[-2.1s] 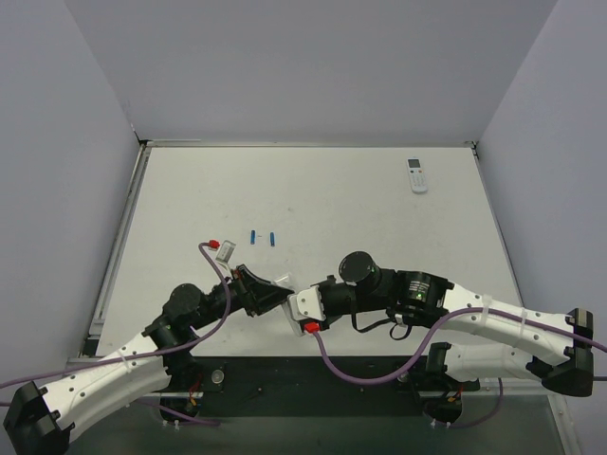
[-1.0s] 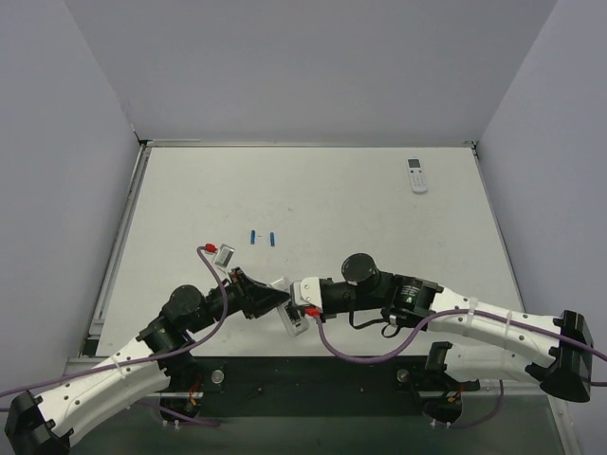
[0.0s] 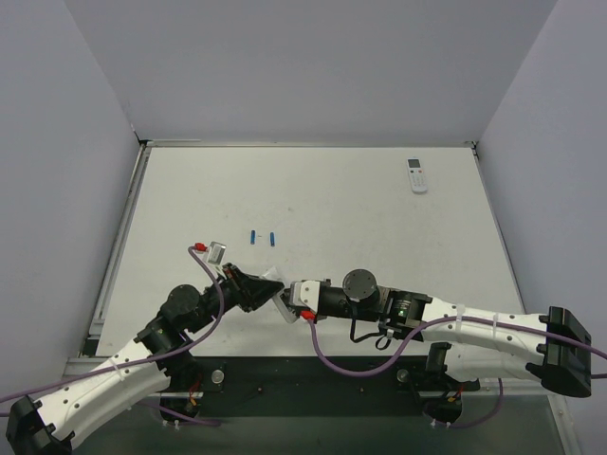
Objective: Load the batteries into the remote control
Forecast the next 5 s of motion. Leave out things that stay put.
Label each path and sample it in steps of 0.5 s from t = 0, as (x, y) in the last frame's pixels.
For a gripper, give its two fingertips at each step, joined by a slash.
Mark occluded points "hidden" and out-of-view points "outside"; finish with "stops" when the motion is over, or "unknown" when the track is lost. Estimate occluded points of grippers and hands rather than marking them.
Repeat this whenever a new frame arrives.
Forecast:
robot's right gripper: (284, 299)/(285, 290) (284, 304)/(285, 293) (290, 307)/(292, 292) (291, 310)/(296, 284) (286, 302)/(297, 279) (279, 285)/(294, 271) (278, 286)/(292, 273) (279, 286)/(291, 274) (280, 286)/(290, 276) (282, 287)/(292, 279) (291, 292)/(303, 280)

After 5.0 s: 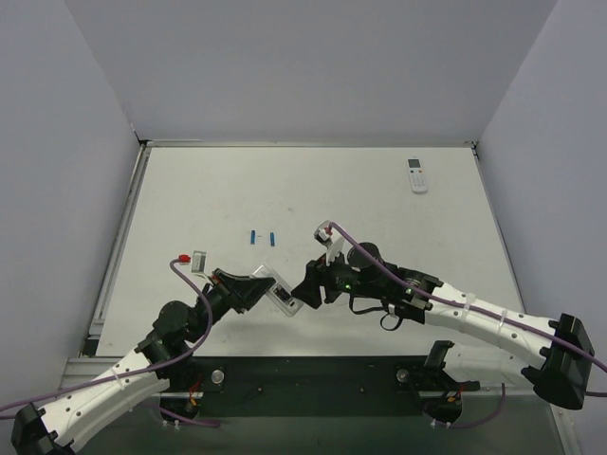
white remote control with open battery compartment: (278, 290) (273, 296) (271, 300) (271, 303) (272, 305) (275, 306) (279, 305) (283, 303) stops
white battery cover: (342, 300) (342, 300) (342, 300) (342, 300) (342, 300) (333, 282) hidden (286, 288) stops
robot's left gripper: (270, 276)/(273, 277) (266, 284)/(270, 283) (264, 290)/(268, 288) (264, 291)/(268, 290) (265, 294)/(269, 292) (266, 295)/(269, 292) (275, 294)/(277, 290) (281, 289)/(282, 285) stops
robot's right gripper: (293, 291)/(305, 279) (319, 279)/(345, 266) (353, 285)/(370, 282) (355, 295)/(362, 294) (353, 296)/(356, 295) (344, 270)/(347, 269) (316, 267)/(317, 264) (293, 275)/(294, 272) stops

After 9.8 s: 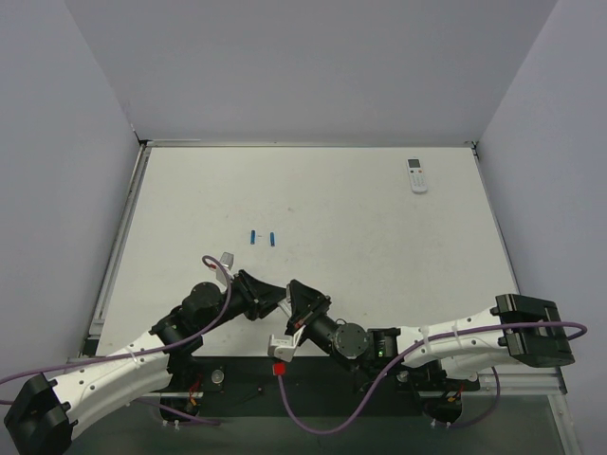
white remote control with open battery compartment: (285, 307) (285, 307) (285, 307) (286, 306) (283, 303) (275, 306) (267, 311) stops
white battery cover: (287, 294) (287, 293) (287, 293) (290, 285) (309, 274) (321, 269) stops
robot's left gripper: (287, 295)/(289, 290) (288, 295)/(289, 290) (287, 295)/(288, 290) (288, 294)/(289, 289) (283, 290)/(284, 285) (261, 297)/(266, 293) (258, 301)/(263, 298) stops
robot's right gripper: (290, 283)/(290, 281) (287, 283)/(288, 280) (288, 283)/(289, 280) (289, 288)/(290, 282) (298, 301)/(300, 289) (328, 266)/(353, 245) (317, 261)/(340, 250) (315, 265)/(328, 259) (317, 269)/(326, 265) (317, 270)/(324, 267) (321, 272)/(328, 268)

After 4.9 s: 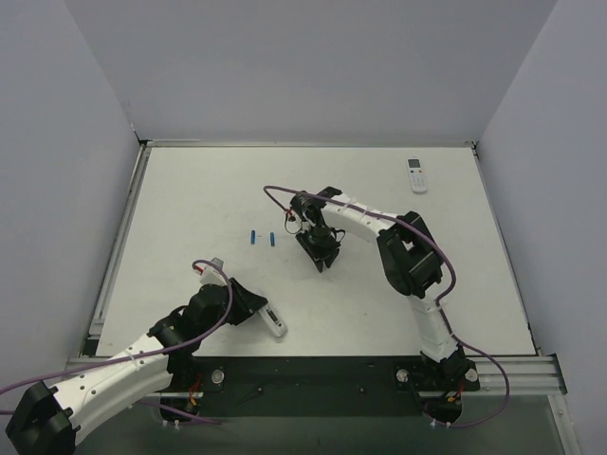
white remote control with open battery compartment: (267, 314) (271, 312) (274, 310) (278, 308) (276, 311) stops
white battery cover: (321, 269) hidden hidden hidden hidden hidden hidden hidden (302, 276) (294, 277) (290, 284)
robot's left gripper: (259, 302)/(265, 299) (259, 303)/(264, 300) (264, 300)/(269, 297) (273, 295)/(278, 291) (253, 305)/(269, 293) (240, 312)/(259, 300) (243, 298)/(260, 291) (250, 291)/(266, 285) (268, 278)/(274, 270) (283, 270)/(282, 263) (290, 269)/(286, 263)
robot's right gripper: (320, 271)/(327, 267) (328, 274)/(335, 270) (328, 280)/(333, 276) (312, 286)/(326, 279) (318, 282)/(332, 275) (329, 280)/(337, 276) (328, 282)/(333, 279) (328, 280)/(330, 279) (305, 276)/(306, 274) (293, 293)/(293, 290) (292, 300)/(291, 297)

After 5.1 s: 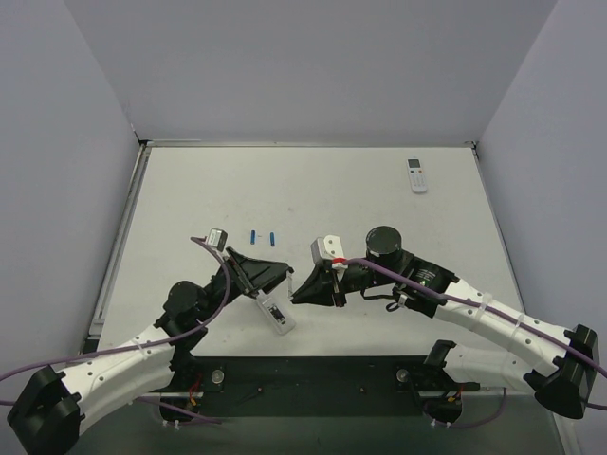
white battery cover: (289, 285) (288, 287) (279, 285) (271, 287) hidden hidden hidden (317, 266) (324, 265) (331, 259) (326, 263)
robot's left gripper: (291, 268)/(287, 263) (294, 269)/(291, 267) (281, 266)/(280, 263) (264, 275)/(266, 270) (263, 277)/(266, 272) (262, 276)/(265, 271) (257, 281)/(266, 272) (256, 308)/(277, 299) (272, 332)/(295, 328) (297, 312)/(319, 310) (280, 286)/(300, 289)
robot's right gripper: (292, 301)/(291, 297) (291, 302)/(290, 298) (290, 301)/(290, 283) (274, 306)/(284, 280) (262, 293)/(273, 277) (268, 293)/(274, 285) (276, 291)/(279, 288) (314, 277)/(317, 275) (327, 273)/(330, 271) (335, 270)/(338, 268) (326, 273)/(328, 272)

